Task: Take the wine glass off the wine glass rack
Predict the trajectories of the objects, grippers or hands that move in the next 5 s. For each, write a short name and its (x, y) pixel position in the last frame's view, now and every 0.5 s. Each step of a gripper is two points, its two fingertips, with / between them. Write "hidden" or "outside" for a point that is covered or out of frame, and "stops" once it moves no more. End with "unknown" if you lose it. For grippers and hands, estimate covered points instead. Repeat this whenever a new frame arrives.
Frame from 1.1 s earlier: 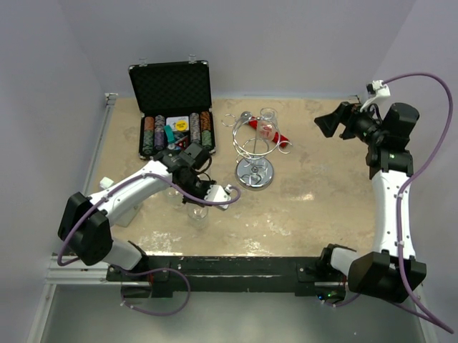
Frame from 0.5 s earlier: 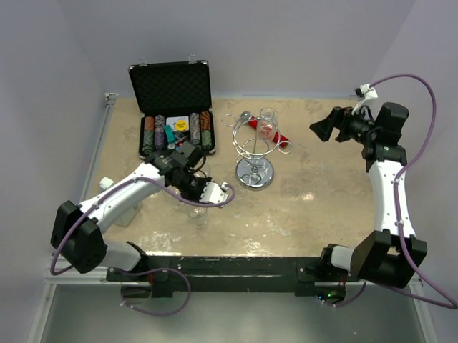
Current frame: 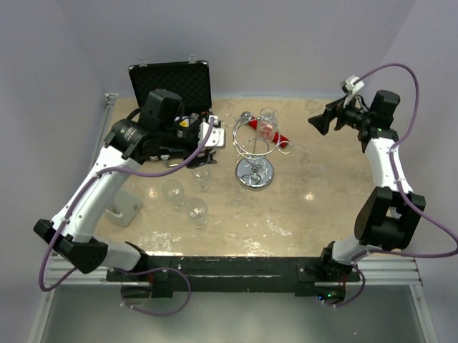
clear wine glass: (266, 126) (266, 126) (266, 126) (266, 125) (268, 123) (270, 121) (277, 113) (309, 90) (299, 84) (288, 93) (288, 100)
robot's left gripper: (217, 137)/(217, 162) (212, 89)/(229, 115) (213, 88)/(230, 113) (211, 88)/(227, 114) (211, 87)/(227, 114) (214, 91)/(229, 118) (215, 93)/(230, 120) (237, 99)/(245, 128) (261, 97)/(266, 121) (277, 106)/(280, 122) (278, 103)/(281, 112)
robot's right gripper: (309, 119)/(326, 105) (285, 143)/(293, 125) (273, 132)/(282, 113) (262, 134)/(270, 116) (263, 130)/(269, 117) (267, 125)/(275, 113) (269, 117)/(279, 108) (305, 87)/(317, 83) (298, 84)/(302, 81) (288, 92)/(291, 90) (286, 100)/(289, 100)

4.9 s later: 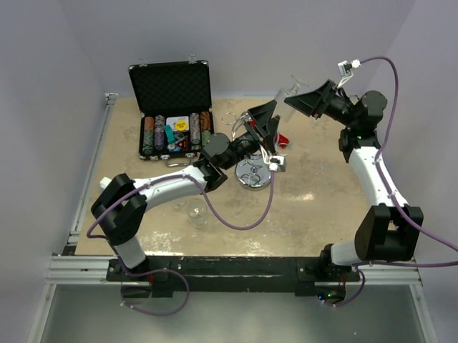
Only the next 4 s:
clear wine glass: (288, 99) (290, 102) (277, 81) (229, 77) (163, 108) (163, 144) (165, 165) (166, 169) (167, 170)
robot's left gripper: (276, 103)/(280, 116) (280, 105)/(280, 105) (283, 90)/(283, 91) (225, 49)/(226, 49) (150, 112)/(150, 113) (157, 146)/(157, 147) (161, 160)/(162, 160) (162, 163)/(162, 163) (157, 152)/(164, 162)
robot's right gripper: (286, 98)/(290, 98) (287, 100)/(290, 104) (290, 101)/(296, 103) (296, 98)/(311, 92) (297, 101)/(315, 100) (300, 102)/(319, 100) (305, 104)/(325, 102) (304, 104)/(324, 103) (313, 102)/(335, 105)

